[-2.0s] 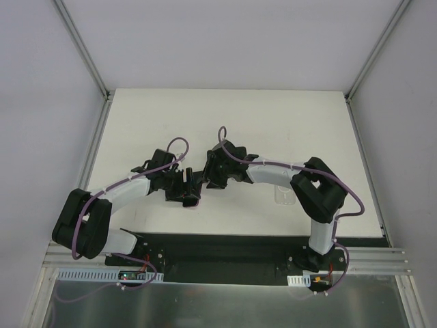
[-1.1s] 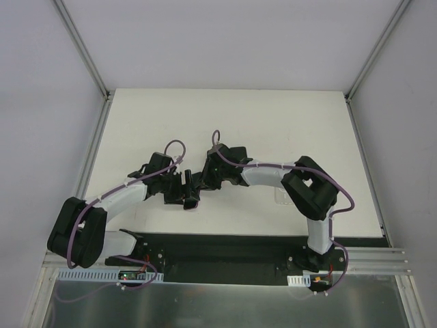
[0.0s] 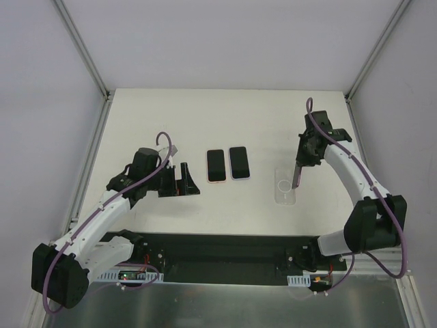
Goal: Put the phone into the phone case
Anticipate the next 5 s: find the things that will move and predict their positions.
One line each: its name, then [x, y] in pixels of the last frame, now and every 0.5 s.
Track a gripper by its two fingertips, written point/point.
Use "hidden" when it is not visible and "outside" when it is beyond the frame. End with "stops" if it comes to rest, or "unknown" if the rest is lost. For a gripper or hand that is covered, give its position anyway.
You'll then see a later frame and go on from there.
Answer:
black phone with purple edge: [298, 168] [290, 179] [281, 190] [272, 201] [270, 205] [288, 195] [283, 195] [272, 203] [264, 208] [257, 207] [253, 206]
clear phone case: [285, 187] [285, 187] [280, 194] [271, 206] [265, 212] [265, 212] [265, 212] [265, 212] [263, 211] [257, 210] [253, 208]
robot's left gripper: [181, 192]/[199, 191] [179, 189]/[198, 188] [178, 189]/[197, 188] [178, 189]/[197, 189] [178, 189]/[197, 189] [178, 190]/[197, 189] [178, 190]/[197, 189] [196, 192]/[196, 192] [215, 205]/[215, 205] [224, 205]/[225, 205] [228, 208]/[229, 208]
robot's right gripper: [299, 164]/[301, 165] [290, 176]/[291, 176] [282, 186]/[284, 186] [269, 199]/[271, 200] [267, 201]/[268, 202] [288, 191]/[290, 191] [284, 189]/[286, 190] [274, 202]/[275, 202] [265, 204]/[266, 204] [258, 203]/[259, 203] [253, 202]/[254, 202]

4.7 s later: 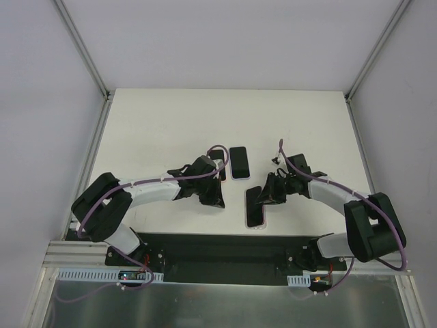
robot's left gripper: [224, 206]/[225, 206] [231, 208]/[231, 208] [233, 209]/[234, 209] [235, 210]/[236, 210] [239, 208]/[242, 208] [242, 210]/[245, 210] [242, 210]/[246, 210] [241, 209]/[247, 209] [241, 209]/[245, 209] stops
robot's right gripper: [256, 202]/[257, 203] [252, 202]/[253, 202] [258, 202]/[264, 204] [266, 203]/[272, 204] [263, 206]/[263, 206] [258, 207]/[264, 209] [256, 205]/[265, 207] [256, 205]/[265, 207] [252, 202]/[262, 206] [251, 200]/[260, 205] [251, 201]/[258, 206]

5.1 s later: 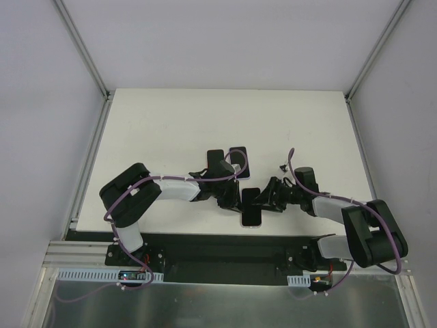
black phone with purple edge: [251, 207] [251, 207] [251, 208] [251, 208] [252, 209] [252, 210] [250, 205] [245, 201] [241, 199] stops
clear phone case: [251, 208] [251, 208] [251, 208] [251, 209] [252, 210] [252, 210] [250, 205] [245, 201] [241, 199] stops
robot's left gripper: [242, 211]/[244, 210] [242, 211]/[244, 211] [242, 211]/[244, 211] [242, 212]/[245, 212] [242, 212]/[244, 212] [242, 212]/[245, 212] [226, 201]/[236, 200] [228, 196]/[236, 197] [237, 197]/[238, 197] stops
robot's right gripper: [252, 202]/[258, 206] [253, 205]/[255, 206] [251, 205]/[255, 209] [251, 207]/[255, 210] [254, 210]/[255, 211] [256, 213]/[258, 214] [255, 208]/[256, 208] [249, 203]/[249, 203] [246, 203]/[246, 203] [246, 211]/[247, 210] [247, 215]/[248, 213]

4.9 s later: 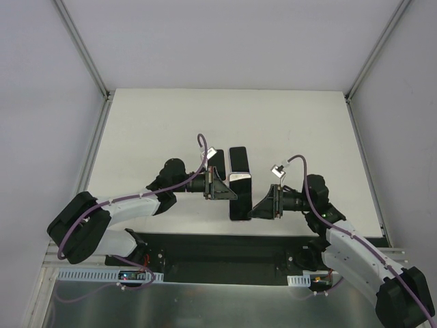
black phone with purple edge: [240, 197] [238, 200] [236, 204] [235, 210] [234, 215] [234, 218] [236, 221] [237, 223] [236, 219] [235, 209] [234, 200]
clear phone case: [240, 197] [238, 200] [236, 204] [235, 210] [234, 215] [234, 218] [236, 221] [237, 223] [236, 219] [235, 209] [234, 200]
robot's left gripper: [237, 195]/[237, 195] [239, 190]/[239, 190] [236, 196]/[236, 196] [230, 208]/[231, 208] [232, 212]/[232, 212] [232, 214]/[232, 214] [233, 217]/[233, 217] [234, 219]/[234, 219] [235, 216]/[236, 216] [231, 198]/[232, 199] [229, 197]/[230, 197]
robot's right gripper: [247, 214]/[248, 213] [247, 214]/[247, 214] [247, 209]/[251, 207] [246, 203]/[251, 200] [246, 201]/[248, 200] [248, 203]/[249, 202] [244, 202]/[247, 198] [245, 200]/[245, 200] [242, 202]/[248, 197] [242, 201]/[250, 199] [239, 194]/[244, 193]

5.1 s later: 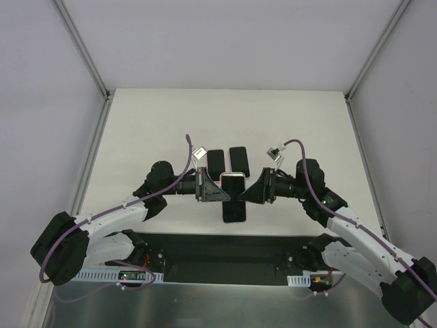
black phone with purple edge: [234, 197] [234, 197] [234, 197] [234, 197] [255, 176] [271, 158] [267, 158] stops
clear phone case: [234, 197] [234, 197] [234, 197] [234, 197] [255, 176] [271, 158] [267, 158] stops
robot's left gripper: [230, 196]/[230, 196] [229, 194]/[230, 194] [228, 191]/[229, 192] [225, 190]/[228, 190] [206, 187]/[221, 192] [191, 191]/[210, 198] [184, 190]/[204, 198] [184, 190]/[204, 198] [185, 189]/[205, 197] [189, 182]/[208, 191] [191, 181]/[209, 190]
robot's right gripper: [238, 197]/[242, 195] [239, 198]/[239, 198] [240, 201]/[240, 201] [240, 200]/[241, 200] [261, 170]/[262, 170] [277, 157]/[278, 157] [272, 159]/[272, 159] [270, 158]/[272, 160] [274, 160]/[284, 165] [268, 184]/[288, 184] [277, 195]/[296, 195]

